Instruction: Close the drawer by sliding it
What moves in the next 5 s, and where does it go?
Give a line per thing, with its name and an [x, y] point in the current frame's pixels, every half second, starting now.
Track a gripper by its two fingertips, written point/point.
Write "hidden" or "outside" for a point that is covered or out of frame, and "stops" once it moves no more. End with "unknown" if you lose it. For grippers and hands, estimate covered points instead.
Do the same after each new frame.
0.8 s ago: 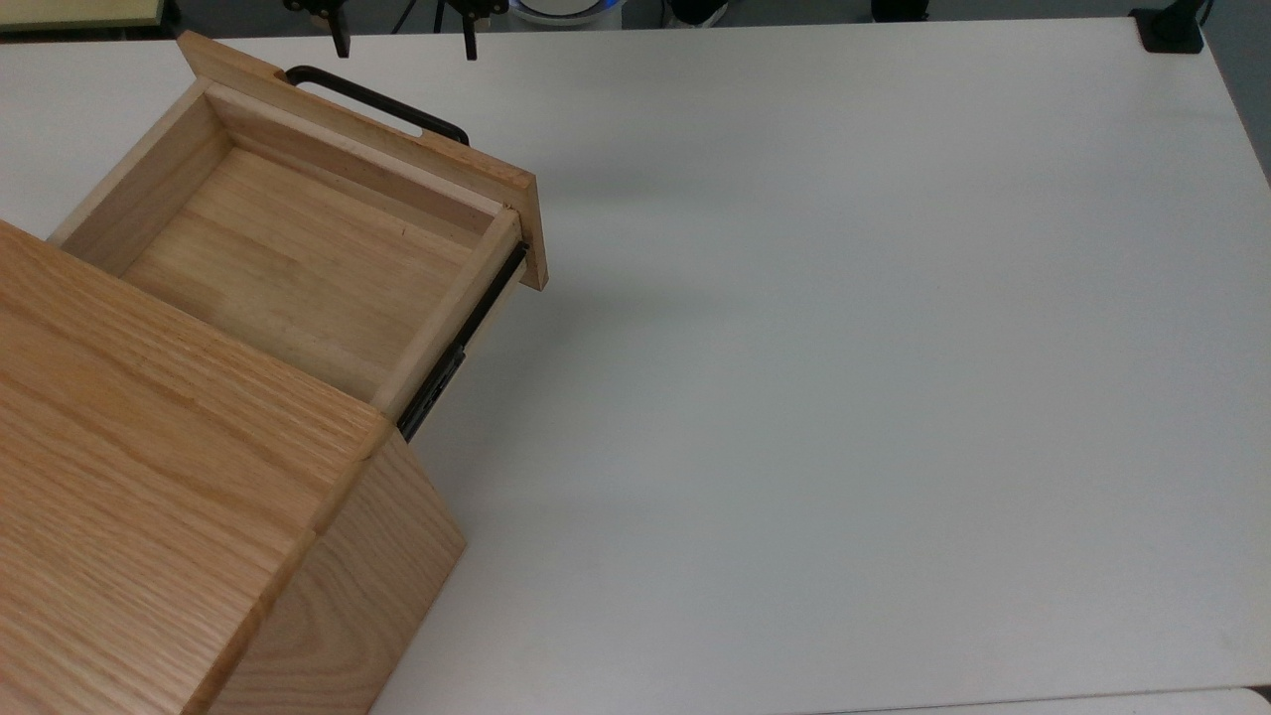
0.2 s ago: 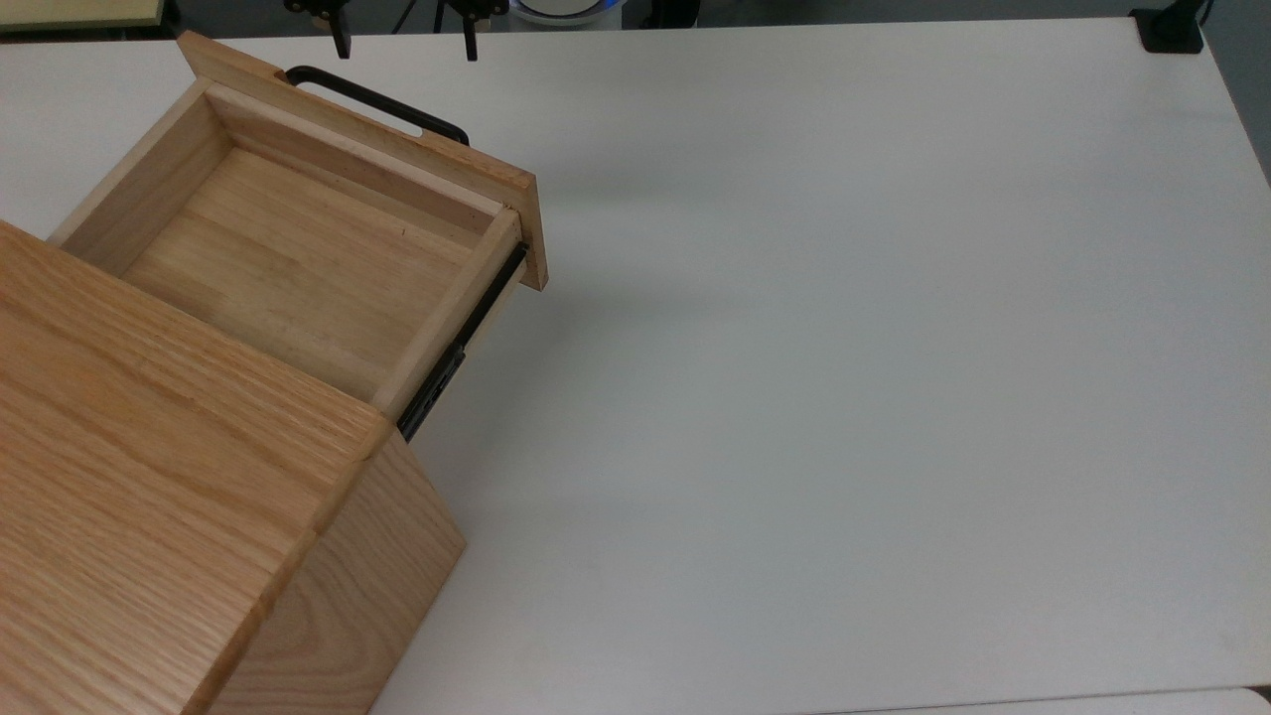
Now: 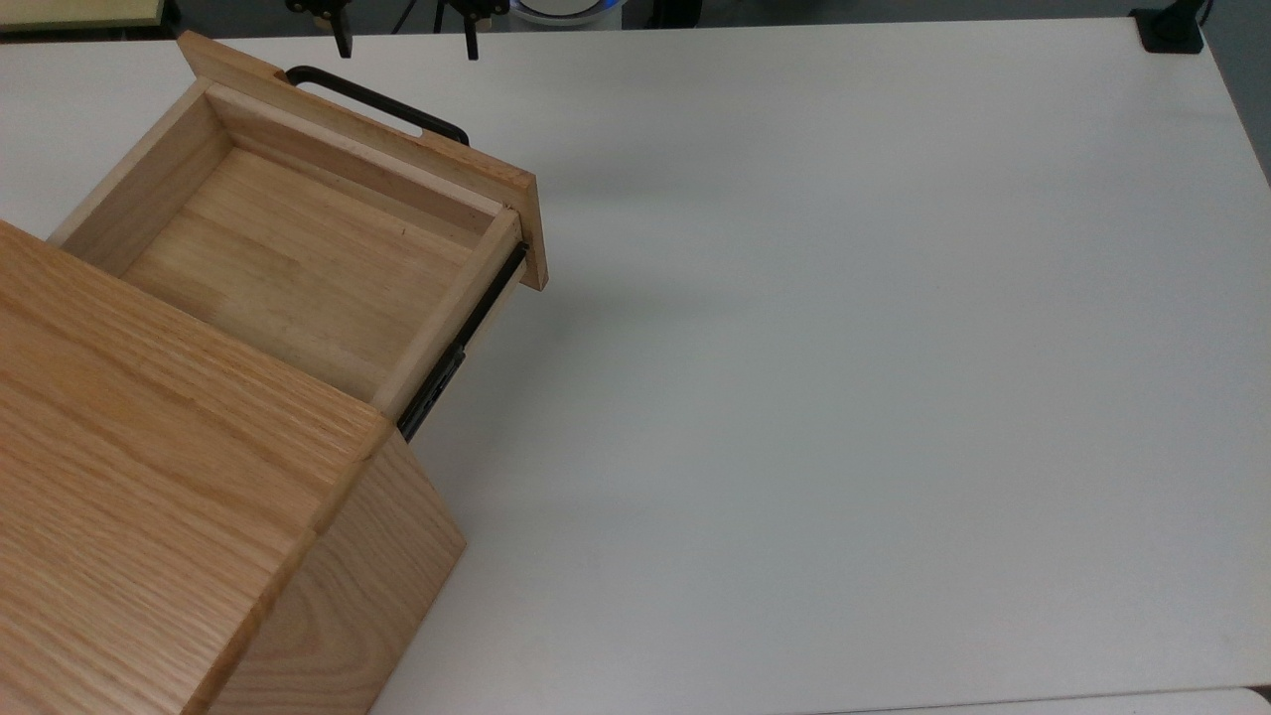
wooden drawer with black handle: [312, 238] [312, 238] [312, 238] [303, 248] [285, 269] [206, 361] [158, 422] [146, 433] stops
gripper: [355, 52]/[471, 57] [367, 36]/[479, 34] [389, 29]/[437, 34] [412, 83]/[413, 83] [375, 152]/[376, 152] [258, 239]/[259, 240] [196, 307]/[196, 308] [189, 293]/[189, 293] [305, 139]/[310, 141] [391, 39]/[469, 54] [442, 35]/[556, 48]

